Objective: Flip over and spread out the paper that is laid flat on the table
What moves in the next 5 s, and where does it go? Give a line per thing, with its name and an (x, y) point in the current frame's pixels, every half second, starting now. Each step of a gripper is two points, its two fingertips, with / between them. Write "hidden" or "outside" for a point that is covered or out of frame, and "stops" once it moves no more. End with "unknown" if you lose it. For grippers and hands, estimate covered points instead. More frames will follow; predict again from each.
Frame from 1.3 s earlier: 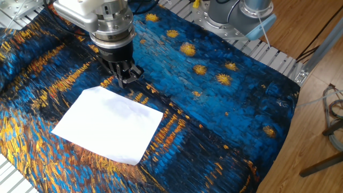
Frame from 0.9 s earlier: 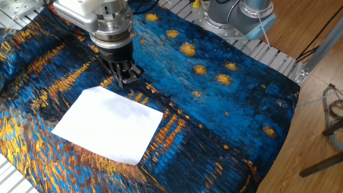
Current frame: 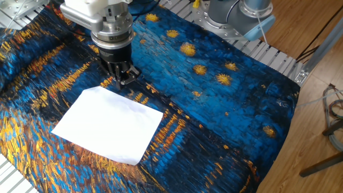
gripper: (121, 85)/(121, 85) (122, 87)/(122, 87) (122, 87)/(122, 86) (121, 86)/(121, 86) (121, 85)/(121, 85) (126, 79)/(126, 78) (121, 80)/(121, 80) (108, 80)/(101, 76) (97, 80)/(86, 75) (92, 86)/(81, 81) (91, 92)/(80, 87)

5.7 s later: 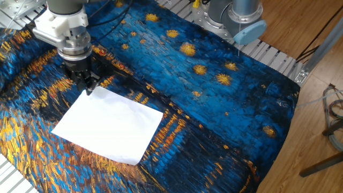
white sheet of paper: (109, 125) (109, 125) (109, 125) (109, 125) (109, 125) (111, 122) (121, 111) (115, 104) (109, 96) (113, 96) (121, 98)
gripper: (90, 94)/(81, 90) (92, 91)/(83, 87) (93, 91)/(83, 86) (93, 93)/(84, 88) (94, 93)/(86, 88) (93, 90)/(88, 87) (91, 87)/(89, 86) (84, 83)/(84, 83) (72, 76)/(72, 76) (75, 74)/(75, 74) (83, 76)/(82, 76)

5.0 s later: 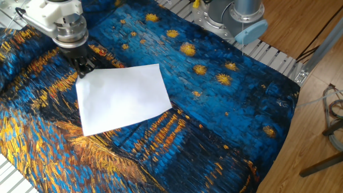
white sheet of paper: (121, 98) (123, 103) (121, 98) (120, 94) (119, 89) (118, 89) (119, 80) (117, 60) (112, 57) (107, 54) (102, 37)
gripper: (82, 76)/(82, 76) (83, 83)/(82, 83) (82, 83)/(82, 83) (84, 60)/(84, 60) (86, 60)/(85, 60) (81, 66)/(81, 66) (84, 51)/(84, 51) (90, 36)/(89, 36) (83, 46)/(83, 46) (80, 35)/(80, 35) (80, 2)/(80, 2)

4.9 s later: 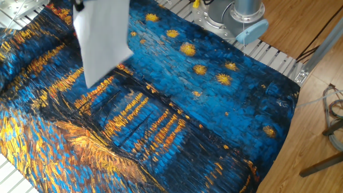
white sheet of paper: (102, 38) (102, 35) (108, 47) (95, 47) (80, 42) (81, 52) (85, 62) (91, 69) (89, 85) (82, 107) (82, 107)
gripper: (80, 5)/(80, 5) (83, 2)/(83, 2) (80, 13)/(80, 13) (66, 17)/(65, 16) (55, 12)/(54, 12) (74, 35)/(73, 35) (83, 50)/(83, 50) (89, 56)/(88, 55) (96, 64)/(88, 59) (98, 68)/(91, 63) (95, 65)/(95, 64)

